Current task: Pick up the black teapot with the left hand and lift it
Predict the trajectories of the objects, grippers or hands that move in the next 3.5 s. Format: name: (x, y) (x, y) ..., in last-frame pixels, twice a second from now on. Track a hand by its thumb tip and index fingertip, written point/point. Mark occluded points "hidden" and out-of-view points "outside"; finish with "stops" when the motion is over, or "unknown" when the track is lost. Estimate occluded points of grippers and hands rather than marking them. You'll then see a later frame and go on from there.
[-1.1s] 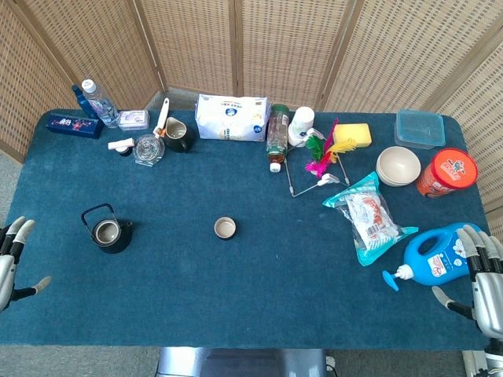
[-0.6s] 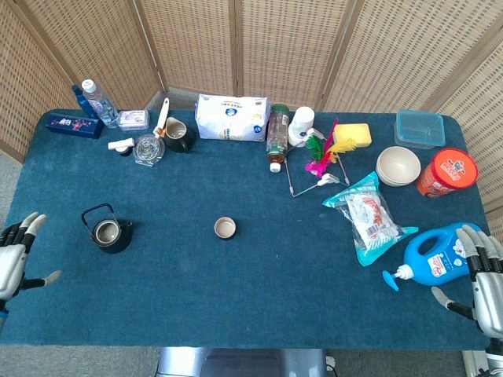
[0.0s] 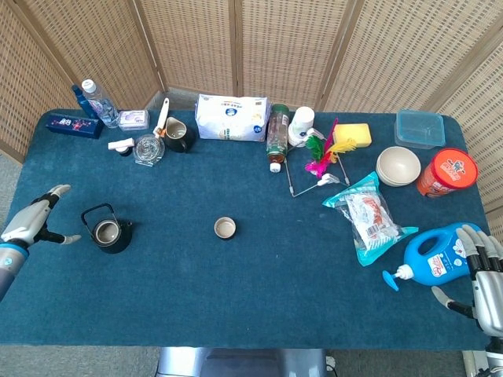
black teapot: (111, 233) (111, 233) (111, 233) (111, 234) (111, 234) (116, 234) (117, 221) (131, 208)
left robot hand: (80, 236)/(70, 187) (101, 229)/(96, 183) (111, 232)/(116, 196) (109, 229)/(115, 209) (107, 221)/(111, 213) (112, 219)/(109, 226) (121, 212)/(116, 216) (140, 202)/(135, 206)

